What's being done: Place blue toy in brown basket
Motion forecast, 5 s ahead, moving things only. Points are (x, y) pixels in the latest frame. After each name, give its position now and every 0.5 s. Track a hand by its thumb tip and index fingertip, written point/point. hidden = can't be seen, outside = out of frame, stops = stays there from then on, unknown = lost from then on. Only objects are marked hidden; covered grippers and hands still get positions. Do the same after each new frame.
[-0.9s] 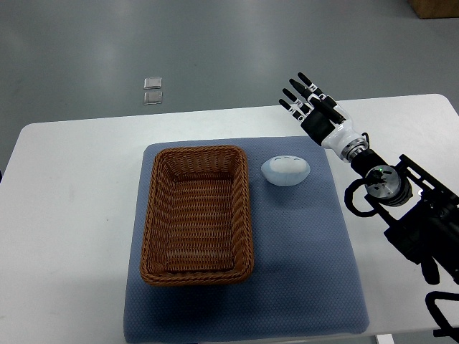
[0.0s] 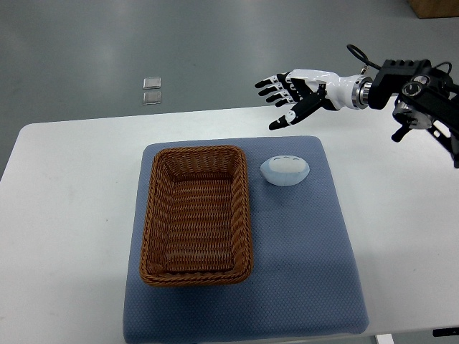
light blue plush toy: (285, 171) (285, 171) (285, 171) (285, 171) (288, 175) (272, 135) (189, 173) (167, 200) (177, 214) (177, 227) (176, 234)
five-fingered robot hand: (270, 128)/(256, 86) (285, 153)/(258, 119) (286, 174)/(256, 142) (289, 186)/(262, 153) (283, 187)/(268, 166) (263, 143)/(253, 120) (179, 183)/(169, 155) (160, 213)/(145, 187) (171, 225)/(147, 198) (176, 206)/(148, 174) (195, 148)/(171, 111)

